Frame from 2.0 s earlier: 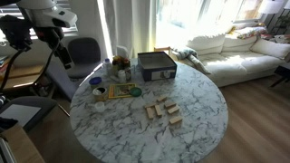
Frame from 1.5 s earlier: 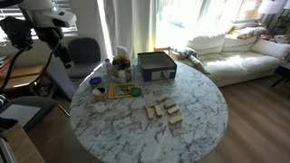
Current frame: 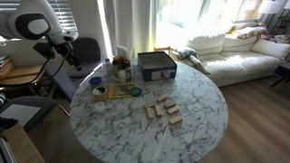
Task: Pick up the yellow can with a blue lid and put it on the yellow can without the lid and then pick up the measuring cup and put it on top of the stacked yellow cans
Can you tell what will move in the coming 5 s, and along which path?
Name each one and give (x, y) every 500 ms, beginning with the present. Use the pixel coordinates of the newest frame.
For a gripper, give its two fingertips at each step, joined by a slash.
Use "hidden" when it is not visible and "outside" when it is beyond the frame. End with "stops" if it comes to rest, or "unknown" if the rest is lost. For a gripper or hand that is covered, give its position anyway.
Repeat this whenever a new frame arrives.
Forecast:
gripper: (80, 70)/(72, 65) (82, 76)/(74, 72) (90, 80)/(83, 76) (96, 81)/(88, 77) (99, 82)/(92, 78) stops

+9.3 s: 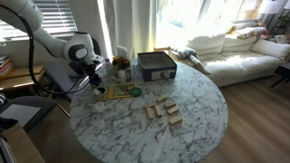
gripper: (97, 86)/(91, 80) (96, 87)/(91, 80) (95, 90)/(92, 85) (96, 90)/(92, 86) (96, 90)/(90, 84) (96, 85)/(89, 79) (94, 83)/(87, 78) (95, 85)/(88, 81) (97, 85)/(90, 81) (98, 85)/(91, 81) (102, 84)/(95, 79)

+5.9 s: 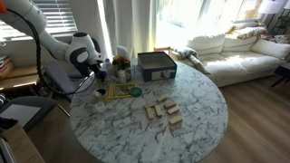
yellow can with blue lid: (101, 79) (95, 72) (93, 77) (94, 82) (97, 86) (98, 88) stops
gripper: (103, 81)/(97, 76) (98, 73)/(91, 68) (96, 80)/(89, 75) (95, 84)/(89, 79) (100, 89)/(93, 83) (103, 91)/(96, 84) (102, 92)/(95, 85) (101, 92)/(94, 85) (99, 92)/(93, 85) (98, 93)/(92, 86) (91, 99)/(85, 91)

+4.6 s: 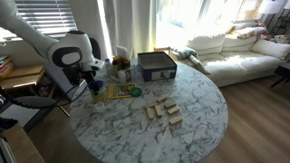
translucent measuring cup: (100, 107) (100, 107) (100, 107) (100, 107) (101, 106) (102, 106) (103, 105) (100, 97) (92, 83) (89, 79) (95, 81)
gripper: (96, 94)/(90, 87) (91, 99)/(85, 92) (97, 105)/(91, 97) (99, 109)/(94, 100) (102, 114)/(98, 103) (105, 114)/(103, 107) (104, 109)/(104, 108) (103, 101)/(103, 101) (92, 82)/(92, 81) (91, 80)/(90, 80) (97, 82)/(97, 82)

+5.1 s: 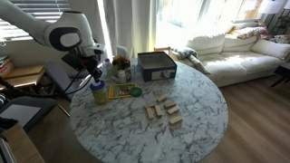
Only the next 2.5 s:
gripper: (98, 82)/(98, 82) (101, 83)/(98, 82) (105, 82)/(98, 77) (106, 83)/(98, 77) (104, 76)/(97, 70) (89, 63)/(82, 56)

